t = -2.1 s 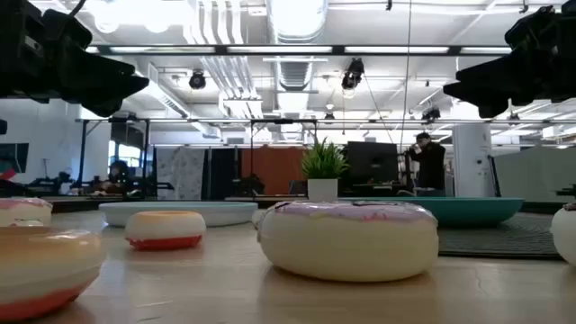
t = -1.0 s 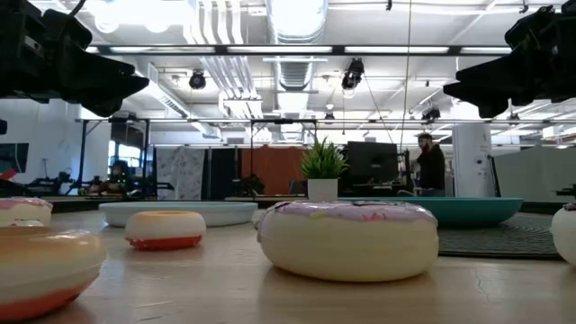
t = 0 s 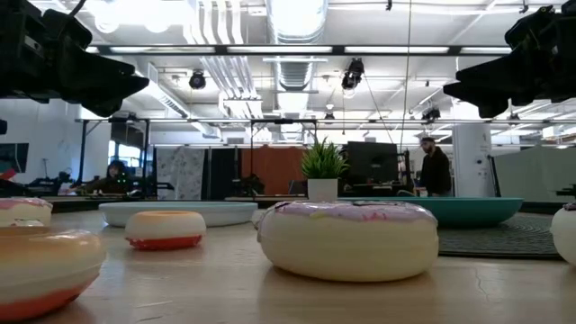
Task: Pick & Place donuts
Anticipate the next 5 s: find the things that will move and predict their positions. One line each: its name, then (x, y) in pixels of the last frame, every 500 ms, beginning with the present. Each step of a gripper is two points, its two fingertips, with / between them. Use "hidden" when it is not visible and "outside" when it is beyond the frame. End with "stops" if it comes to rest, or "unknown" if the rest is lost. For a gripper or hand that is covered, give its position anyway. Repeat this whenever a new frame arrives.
large chocolate-drizzled donut: (569, 234) (569, 234) (569, 234) (569, 234) (569, 234) (569, 234) (569, 234) (565, 232) (533, 117) (443, 162) (429, 183)
robot's right gripper: (455, 78)/(444, 89) (455, 78)/(444, 89) (456, 65)/(452, 97) (452, 60)/(454, 93) outside outside outside outside (537, 138)/(537, 139) (448, 165)/(448, 165) (425, 190)/(426, 190)

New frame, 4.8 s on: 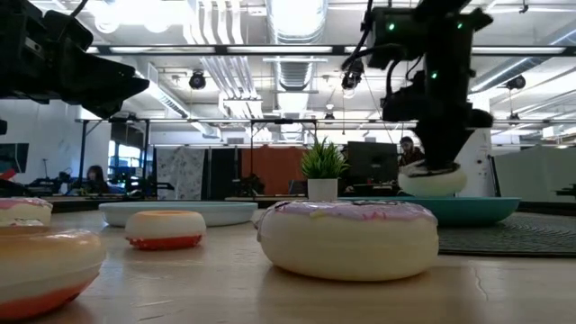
large chocolate-drizzled donut: (432, 179) (424, 188) (421, 193) stops
large purple-frosted donut: (347, 240) (347, 240) (347, 240) (347, 240) (347, 240) (347, 240) (352, 242) (365, 242) (368, 242) (407, 195) (455, 135)
robot's left gripper: (143, 92)/(133, 83) (143, 92)/(133, 83) (143, 92)/(132, 83) (141, 91)/(134, 71) stops
robot's right gripper: (433, 181)/(434, 181) (422, 191)/(430, 189) (411, 165)/(415, 161) (385, 108)/(380, 120) (356, 147)/(342, 160) (332, 185)/(312, 198) (334, 212)/(329, 215) (346, 179)/(339, 186) (365, 222)/(346, 227) (360, 222)/(356, 222) (453, 145)/(454, 146)

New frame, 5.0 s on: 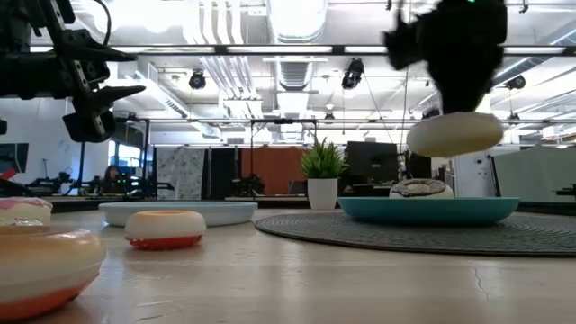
large purple-frosted donut: (455, 135) (470, 183) (456, 204) stops
small yellow-frosted donut: hidden hidden hidden hidden hidden hidden hidden (535, 129) (347, 102) (276, 81) (265, 75)
robot's left gripper: (140, 94)/(135, 72) (140, 94)/(135, 72) (140, 94)/(135, 72) (140, 94)/(135, 72) (140, 94)/(136, 72) (140, 94)/(136, 72) (140, 94)/(136, 72) (141, 97)/(137, 75) (142, 81)/(139, 58) (155, 55)/(148, 34) (194, 64)/(191, 51)
robot's right gripper: (453, 145)/(454, 146) (469, 189)/(473, 189) (452, 175)/(461, 177) (414, 115)/(406, 129) outside/(537, 139) outside outside outside (346, 110)/(346, 110) (279, 86)/(279, 87) (269, 82)/(269, 82)

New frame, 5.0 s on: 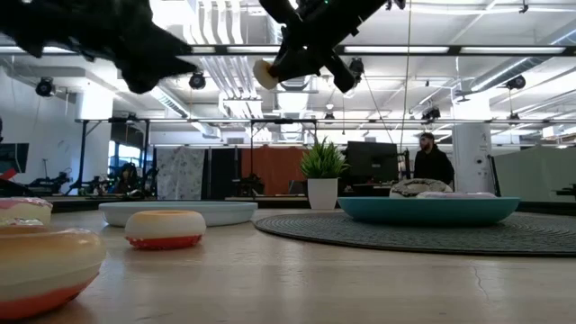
small yellow-frosted donut: (265, 75) (264, 77) (263, 79) (261, 76) (259, 76) (257, 80) (228, 115) (185, 172) (180, 190) (173, 205) (172, 208)
robot's left gripper: (194, 64)/(191, 51) (238, 69)/(240, 58) (246, 80)/(251, 72) (246, 79)/(252, 71) (247, 80)/(252, 70) (246, 82)/(250, 75) (235, 107)/(235, 107) (167, 166)/(166, 166) (164, 194)/(164, 194) (165, 186)/(157, 191) (140, 131)/(128, 129)
robot's right gripper: (269, 82)/(269, 82) (265, 83)/(266, 83) (265, 84)/(266, 84) (263, 81)/(264, 82) (260, 81)/(260, 82) (258, 80)/(260, 82) (260, 62)/(276, 78) (288, 58)/(306, 73) (286, 70)/(305, 84) (287, 71)/(305, 84) (273, 88)/(289, 113)

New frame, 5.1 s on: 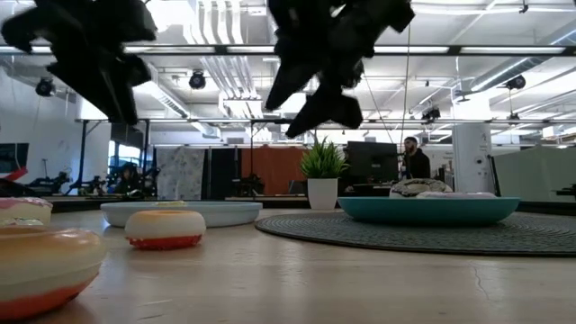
small red-frosted donut: (166, 230) (166, 230) (166, 230) (166, 230) (167, 230) (222, 158) (222, 84) stops
robot's left gripper: (132, 117)/(121, 114) (117, 92)/(109, 86) (122, 92)/(114, 88) (124, 93)/(117, 89) (125, 93)/(118, 89) (131, 90)/(125, 85) (185, 55)/(186, 55) (208, 66)/(214, 67) (210, 74)/(218, 75) (217, 73)/(225, 72) (219, 76)/(224, 75)
robot's right gripper: (269, 111)/(285, 135) (215, 113)/(224, 134) (162, 170)/(152, 171) (171, 214)/(166, 208) (168, 247)/(168, 241) (216, 150)/(216, 150) (221, 76)/(221, 77) (222, 69)/(222, 69) (223, 69)/(223, 69) (224, 72)/(224, 72) (221, 70)/(222, 74)

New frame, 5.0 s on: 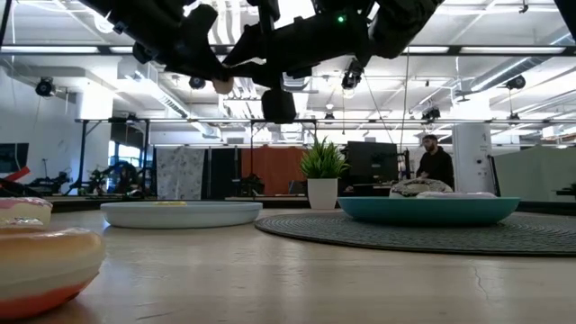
small yellow-frosted donut: (172, 208) (172, 208) (172, 208) (172, 208) (160, 208) stops
small red-frosted donut: (222, 79) (193, 122) (157, 163) (142, 202) (135, 206) stops
large pink-frosted donut: (13, 216) (13, 216) (13, 216) (13, 216) (13, 216) (13, 215) (25, 202) (80, 161) (179, 131) (259, 103) (282, 84)
robot's left gripper: (219, 76)/(224, 75) (198, 105)/(198, 105) (151, 160)/(151, 160) (138, 203)/(133, 208) (121, 172)/(104, 180) (25, 184)/outside (19, 209)/outside (46, 182)/(46, 182) (192, 140)/(192, 140) (256, 103)/(256, 103) (273, 90)/(273, 90)
robot's right gripper: (221, 70)/(222, 74) (218, 65)/(229, 96) (293, 56)/(310, 82) (297, 63)/(313, 89) (296, 62)/(313, 89) (296, 61)/(312, 88) (296, 61)/(312, 88) (294, 57)/(309, 86) (308, 59)/(325, 94) (290, 58)/(314, 107) (285, 61)/(305, 106)

